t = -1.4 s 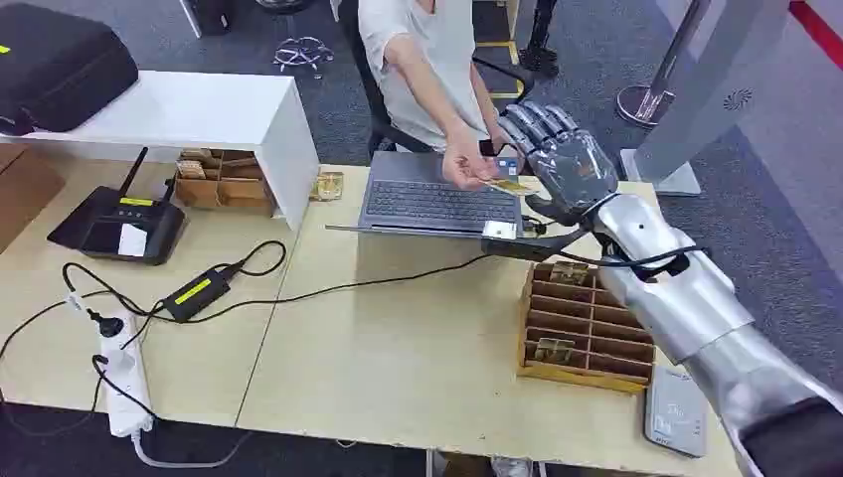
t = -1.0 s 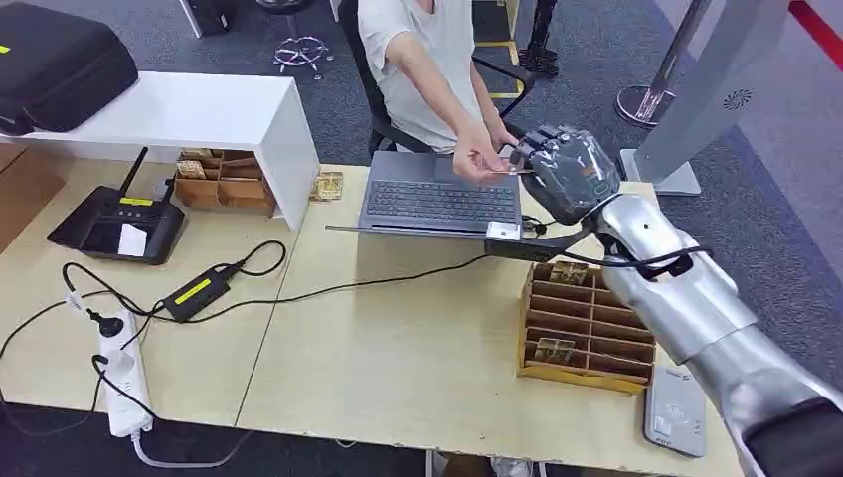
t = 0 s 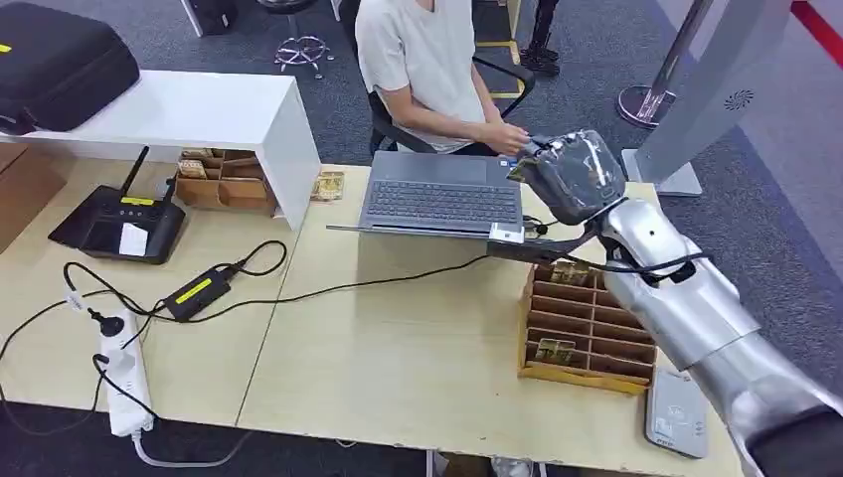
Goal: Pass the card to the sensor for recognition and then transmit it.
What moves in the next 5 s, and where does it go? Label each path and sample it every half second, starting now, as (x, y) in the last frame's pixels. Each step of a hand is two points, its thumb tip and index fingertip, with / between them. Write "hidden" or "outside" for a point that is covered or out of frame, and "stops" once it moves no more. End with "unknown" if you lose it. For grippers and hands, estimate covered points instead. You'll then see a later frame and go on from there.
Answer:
gold card: (523, 167) (572, 230) (622, 293) (673, 343) (708, 377) (724, 398) (725, 406) (723, 413) (719, 418) (716, 429) (711, 447)
five-fingered robot hand: (526, 171)/(522, 157) (575, 236)/(572, 222) (625, 301)/(623, 286) (689, 354)/(686, 341) (721, 386)/(723, 373) (735, 406)/(739, 392) (735, 414)/(741, 402) (733, 420)/(740, 410) (728, 426)/(734, 414) (721, 435)/(726, 422) (710, 453)/(713, 439)
human hand on the left: (527, 136)/(524, 149) (522, 142)/(522, 155) (517, 148)/(519, 161) stops

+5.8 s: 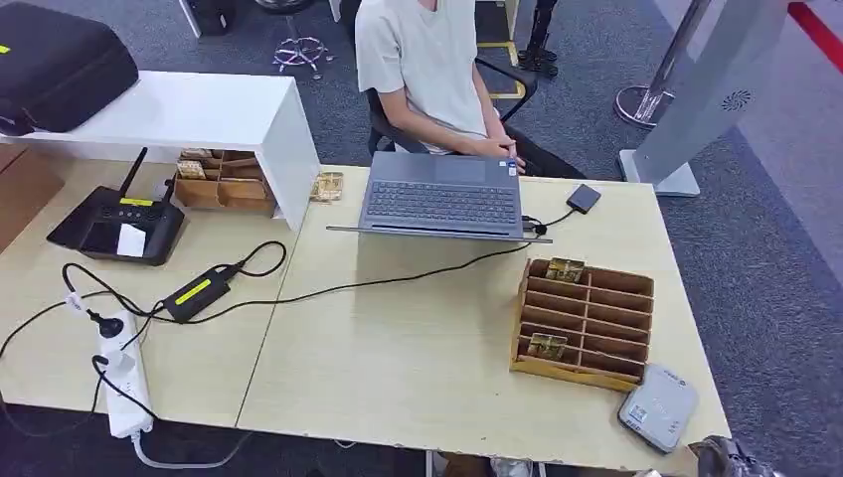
gold card: (706, 452) (739, 358) (727, 270) (649, 191) (577, 129) (532, 136) (469, 125) (350, 167) (330, 181) hidden hidden
five-fingered robot hand: (705, 456)/(710, 441) (743, 369)/(748, 356) (735, 286)/(736, 272) (655, 206)/(650, 190) (583, 144)/(573, 127) (543, 152)/(533, 137) (535, 159)/(510, 123) (527, 167)/(500, 130) (530, 233)/(512, 181) (546, 287)/(571, 224) (552, 317)/(587, 242)
human hand on the left: (515, 152)/(523, 166) (513, 149)/(518, 164) (521, 139)/(527, 153) (543, 117)/(559, 132) (557, 105)/(575, 121) (537, 125)/(534, 148) (461, 110)/(464, 122) (362, 139)/(352, 157) (349, 156)/(333, 168) (343, 182)/(331, 197) (360, 165)/(352, 178)

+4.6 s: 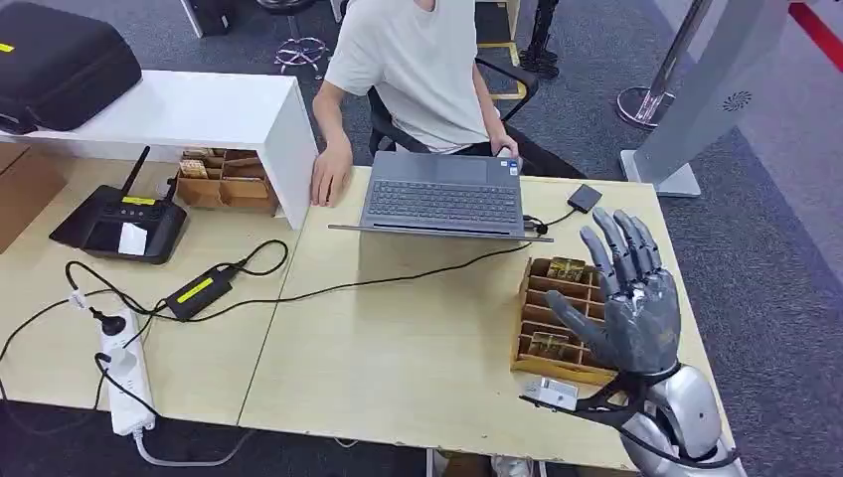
five-fingered robot hand: (549, 296)/(585, 232) (553, 322)/(588, 244) (558, 342)/(590, 255) (570, 340)/(588, 258) (586, 344)/(587, 271) (599, 360)/(586, 294) (602, 380)/(582, 311) (603, 383)/(577, 311) (592, 338)/(562, 267) (589, 323)/(557, 252) (616, 350)/(587, 278)
human hand on the left: (341, 188)/(331, 204) (365, 159)/(357, 172) (397, 137)/(391, 148) (459, 143)/(454, 154) (488, 149)/(484, 160) stops

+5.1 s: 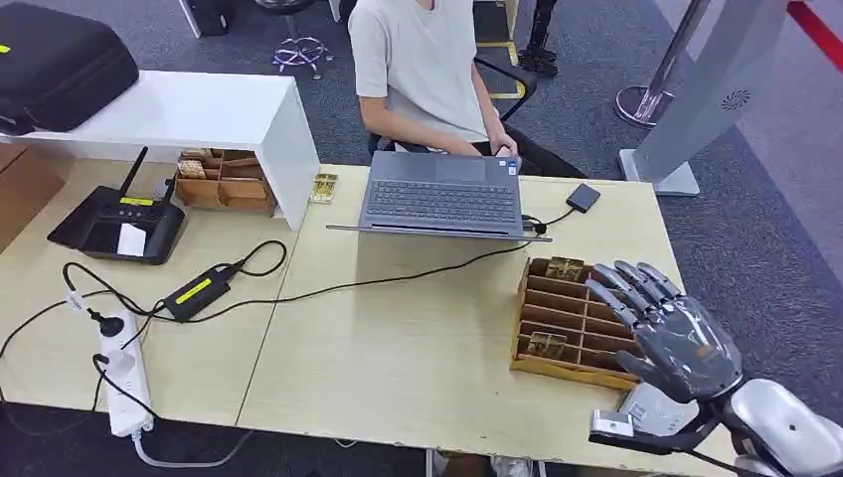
five-fingered robot hand: (619, 356)/(589, 283) (622, 373)/(585, 297) (616, 385)/(576, 311) (618, 386)/(579, 310) (621, 384)/(584, 311) (623, 377)/(595, 313) (620, 373)/(600, 325) (617, 368)/(604, 332) (607, 348)/(597, 310) (600, 317)/(580, 277) (595, 322)/(570, 261)
human hand on the left: (483, 152)/(481, 162) (483, 152)/(481, 162) (483, 152)/(481, 162) (483, 152)/(481, 162) (483, 152)/(481, 162) (483, 152)/(481, 162) (483, 152)/(481, 162) (483, 152)/(481, 162) (483, 152)/(481, 162) (482, 147)/(481, 158) (465, 121)/(471, 134)

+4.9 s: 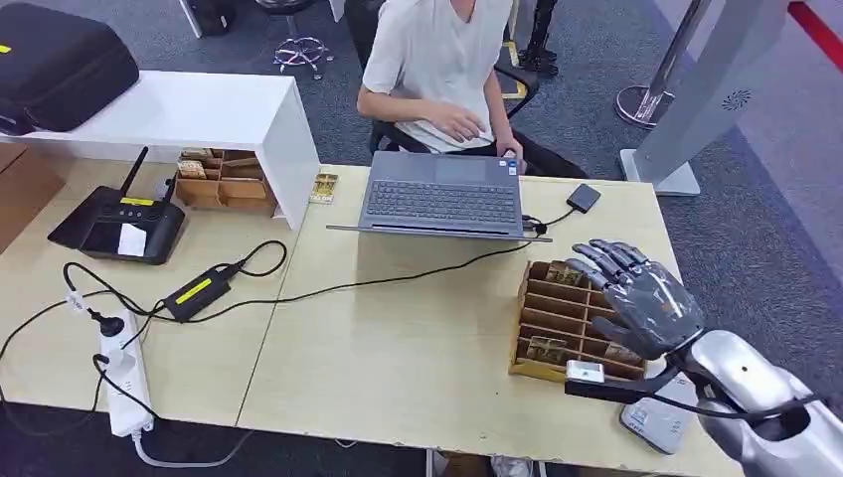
five-fingered robot hand: (594, 321)/(569, 262) (602, 322)/(574, 255) (610, 321)/(580, 248) (613, 324)/(583, 251) (615, 329)/(584, 256) (614, 329)/(584, 256) (612, 329)/(582, 256) (609, 327)/(577, 256) (597, 323)/(565, 252) (581, 318)/(550, 246) (570, 317)/(541, 246)
human hand on the left: (476, 117)/(483, 130) (395, 146)/(391, 157) (338, 159)/(326, 167) (482, 190)/(487, 197) (636, 259)/(657, 267) (615, 317)/(636, 325) (608, 342)/(627, 353) (583, 290)/(601, 300) (557, 235)/(577, 245) (538, 198)/(558, 212) (510, 149)/(507, 161)

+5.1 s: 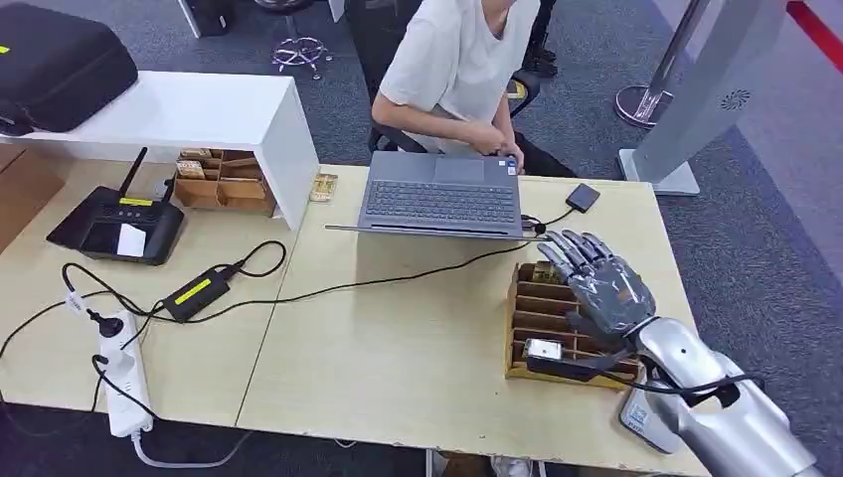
gold card: hidden hidden hidden hidden (611, 287) (612, 277) (614, 259) (610, 288) (594, 412) hidden hidden
five-fingered robot hand: (569, 316)/(540, 246) (571, 308)/(543, 235) (595, 308)/(573, 235) (614, 309)/(596, 237) (619, 300)/(609, 259) (619, 280)/(615, 261) (620, 255)/(613, 236) (610, 208)/(602, 187) (580, 118)/(570, 89) (556, 115)/(545, 81) (553, 130)/(542, 98)
human hand on the left: (506, 142)/(501, 154) (518, 151)/(527, 167) (510, 148)/(516, 162) (507, 147)/(513, 161) (508, 148)/(514, 162) (508, 148)/(514, 162) (508, 148)/(514, 162) (504, 138)/(512, 154) (490, 110)/(506, 128) (517, 133)/(536, 128) (569, 212)/(589, 216)

